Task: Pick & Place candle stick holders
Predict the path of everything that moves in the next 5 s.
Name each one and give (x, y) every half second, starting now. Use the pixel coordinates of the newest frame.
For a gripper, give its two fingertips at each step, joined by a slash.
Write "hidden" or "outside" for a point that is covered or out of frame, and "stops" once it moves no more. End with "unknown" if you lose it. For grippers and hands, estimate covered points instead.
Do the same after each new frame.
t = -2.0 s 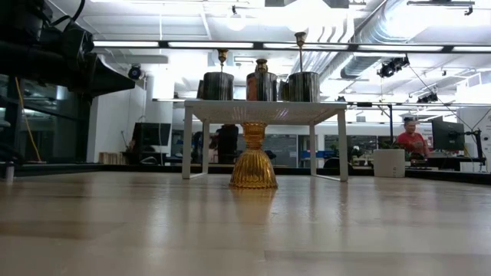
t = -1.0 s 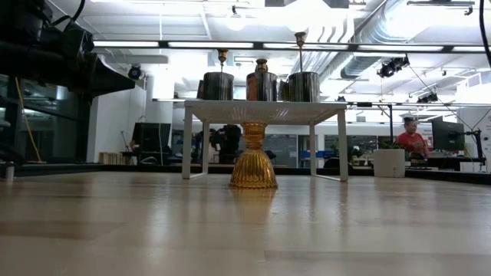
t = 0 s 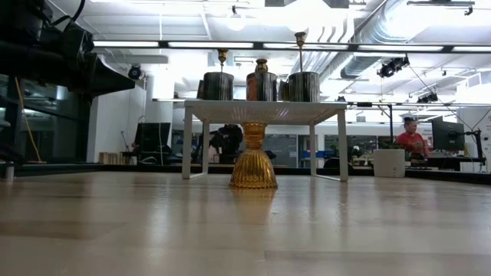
amber ribbed glass candlestick holder: hidden hidden hidden hidden (470, 92) (384, 64) (334, 62) (317, 75) (314, 79) (311, 82) (309, 85)
robot's right gripper: outside outside outside outside (474, 61)/(460, 77) (369, 38)/(371, 51) (321, 49)/(330, 56) (307, 67)/(317, 72) (308, 76)/(319, 80) (302, 79)/(313, 83) (298, 78)/(311, 83)

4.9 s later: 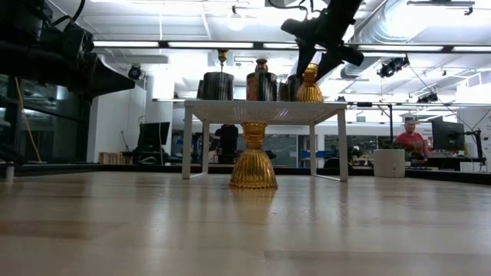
robot's right gripper: (299, 78)/(311, 83) (297, 77)/(314, 83) (300, 65)/(317, 73) (313, 49)/(329, 58) (348, 40)/(359, 54) (383, 40)/(384, 56) (365, 54)/(349, 71) (305, 98)/(304, 108) (288, 115)/(294, 126) (265, 127)/(276, 133) (242, 135)/(257, 140)

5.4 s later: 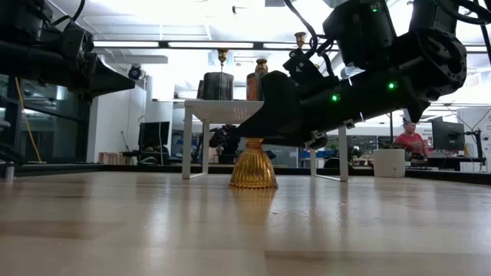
amber ribbed glass candlestick holder: (253, 156) (252, 155) (254, 144) (263, 94) (266, 84) stops
robot's right gripper: (237, 132)/(253, 138) (240, 134)/(251, 137) (240, 132)/(248, 135) (254, 77)/(263, 81) (254, 54)/(264, 56) (259, 73)/(269, 76) (260, 75)/(270, 77) (260, 74)/(271, 77) (257, 73)/(273, 77) (256, 67)/(274, 71) (253, 60)/(272, 65)

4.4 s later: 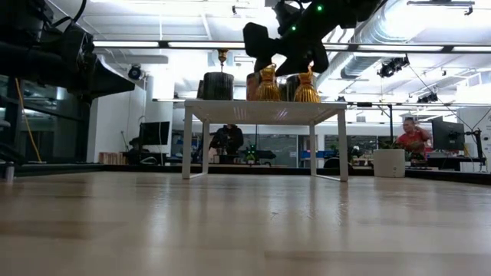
robot's right gripper: (257, 69)/(275, 73) (254, 61)/(272, 66) (254, 42)/(272, 47) (271, 16)/(284, 26) (328, 19)/(328, 29) (371, 37)/(371, 38) (386, 52)/(386, 52) (403, 55)/(403, 55) (397, 61)/(397, 61) (395, 68)/(395, 68) (395, 67)/(394, 67)

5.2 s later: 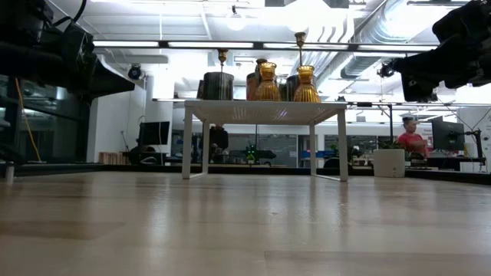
robot's left gripper: (133, 86)/(133, 86) (133, 86)/(133, 86) (132, 75)/(132, 75) (122, 56)/(122, 56) (114, 65)/(110, 58) (107, 65)/(97, 48) (57, 88)/(62, 68) (4, 62)/outside outside outside outside

